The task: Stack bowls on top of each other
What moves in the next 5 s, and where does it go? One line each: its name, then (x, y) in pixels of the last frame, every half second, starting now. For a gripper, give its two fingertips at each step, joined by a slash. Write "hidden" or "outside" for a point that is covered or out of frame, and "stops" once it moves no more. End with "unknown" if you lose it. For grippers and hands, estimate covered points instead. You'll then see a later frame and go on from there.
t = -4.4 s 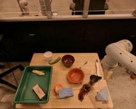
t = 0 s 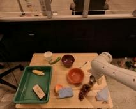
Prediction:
robot's right gripper: (99, 84)/(88, 71) (97, 83)/(86, 72) (97, 83)/(85, 72) (96, 81)/(83, 72) (96, 78)/(82, 72) (94, 76)/(80, 71) (92, 74)/(78, 71) (91, 74)/(77, 71) (91, 74)/(77, 71) (90, 74)/(77, 71) (90, 75)/(77, 72)

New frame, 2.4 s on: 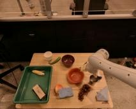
robot's right gripper: (95, 76)/(81, 71) (93, 75)/(78, 71) (91, 74)/(77, 71) (91, 74)/(77, 71) (90, 74)/(77, 71) (90, 75)/(78, 72) (90, 77)/(77, 74) (91, 77)/(78, 74) (91, 77)/(78, 75) (91, 77)/(78, 75) (92, 78)/(79, 76)

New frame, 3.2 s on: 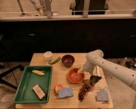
red-orange bowl: (76, 76) (76, 76) (77, 76) (77, 76) (78, 76) (78, 76) (79, 76) (80, 75) (80, 75) (81, 75) (81, 75)
robot's right gripper: (91, 77)/(78, 74) (91, 77)/(78, 74) (91, 77)/(78, 75) (92, 78)/(79, 75) (92, 78)/(79, 76) (93, 78)/(80, 76) (93, 79)/(80, 76) (93, 79)/(81, 76) (93, 79)/(82, 76) (90, 79)/(85, 77) (89, 78)/(88, 78)

